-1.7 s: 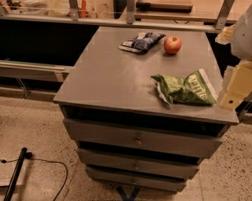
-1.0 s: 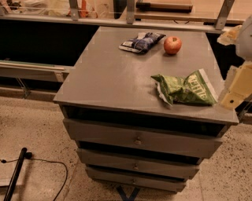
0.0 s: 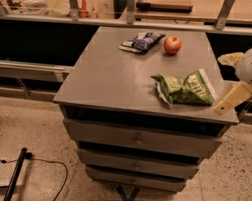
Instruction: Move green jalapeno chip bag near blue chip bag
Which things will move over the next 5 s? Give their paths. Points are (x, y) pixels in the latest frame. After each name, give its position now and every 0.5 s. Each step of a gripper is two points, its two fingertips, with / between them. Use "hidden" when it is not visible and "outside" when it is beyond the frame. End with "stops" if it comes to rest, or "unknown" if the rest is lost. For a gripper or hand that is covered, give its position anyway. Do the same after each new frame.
green jalapeno chip bag: (185, 88) (185, 88) (185, 88) (183, 89) (180, 87) (180, 75) (182, 59) (182, 49) (178, 49) (180, 51) (181, 58)
robot gripper: (213, 111)/(219, 59) (202, 110)/(206, 66) (191, 109)/(194, 73) (180, 107)/(182, 80) (177, 96)/(179, 80) (177, 78)/(180, 69) (180, 60)/(183, 52) (180, 50)/(183, 43) (176, 50)/(180, 43) (178, 51)/(181, 44) (176, 59)/(188, 36)

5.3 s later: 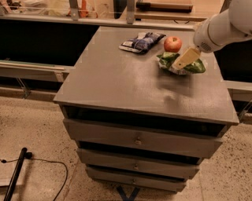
green jalapeno chip bag: (181, 64) (181, 64) (181, 64) (181, 64) (181, 64) (181, 64) (181, 64) (181, 64) (181, 65) (173, 64) (157, 65)
robot gripper: (174, 67)/(194, 27) (186, 69)/(214, 19) (205, 71)/(236, 18) (216, 74)/(248, 22) (204, 73)/(237, 30) (191, 72)/(225, 37) (183, 75)/(216, 45) (183, 74)/(204, 54) (187, 71)/(188, 64) (181, 67)/(182, 61) (171, 66)/(172, 60)

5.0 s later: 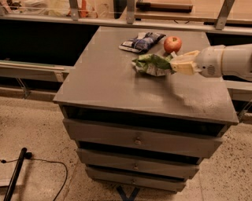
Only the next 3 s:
green jalapeno chip bag: (157, 65) (154, 61) (155, 55) (156, 51) (155, 51) (156, 54) (156, 54)
robot gripper: (171, 66)/(172, 60) (166, 62)/(167, 56) (166, 54)/(168, 48) (167, 48)/(169, 42) (166, 48)/(169, 42) (165, 56)/(191, 35) (180, 60)/(220, 29)

